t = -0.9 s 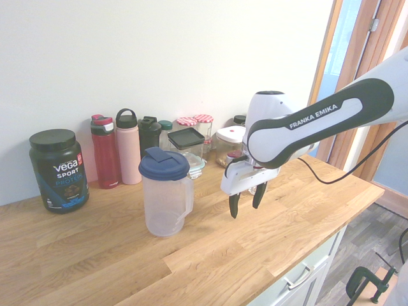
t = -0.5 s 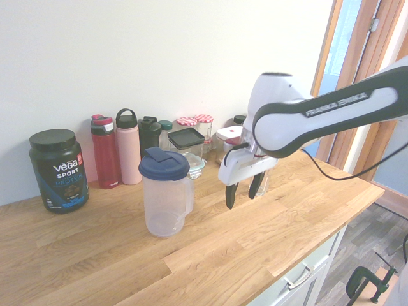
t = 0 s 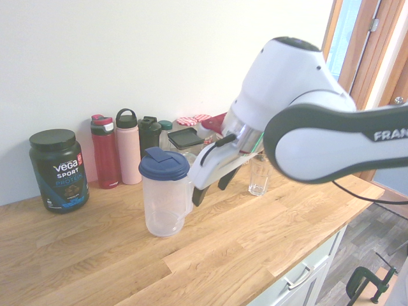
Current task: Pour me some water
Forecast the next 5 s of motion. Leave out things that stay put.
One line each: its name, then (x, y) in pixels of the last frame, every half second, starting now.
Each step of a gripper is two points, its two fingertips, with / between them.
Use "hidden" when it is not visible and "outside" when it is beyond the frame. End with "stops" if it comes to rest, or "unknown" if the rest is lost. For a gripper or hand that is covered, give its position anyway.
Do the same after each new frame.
clear pitcher with blue lid: (166, 192) (166, 192) (166, 192) (165, 192) (169, 192) (198, 185) (252, 171) (307, 158) (325, 151) (314, 148) (317, 142)
robot gripper: (196, 206)/(221, 190) (177, 206)/(202, 192) (175, 204)/(195, 192) (175, 202)/(189, 193) (183, 201)/(191, 195) (212, 192)/(219, 187) (269, 174)/(273, 170) (327, 155)/(328, 152) (346, 144)/(345, 141) (330, 137)/(329, 134) (330, 130)/(328, 127)

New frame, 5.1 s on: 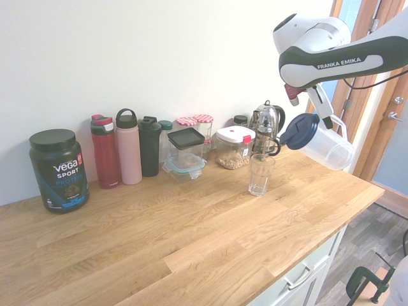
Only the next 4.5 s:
clear pitcher with blue lid: (317, 141) (305, 149) (300, 149) (320, 141) (314, 156) (272, 172) (225, 186) (188, 193) (184, 195) (179, 198)
robot gripper: (330, 129)/(328, 126) (315, 138)/(313, 135) (310, 138)/(308, 135) (340, 131)/(338, 129) (336, 148)/(333, 145) (293, 169)/(292, 166) (242, 189)/(245, 186) (199, 202)/(209, 197) (197, 205)/(208, 199) (194, 208)/(207, 201)

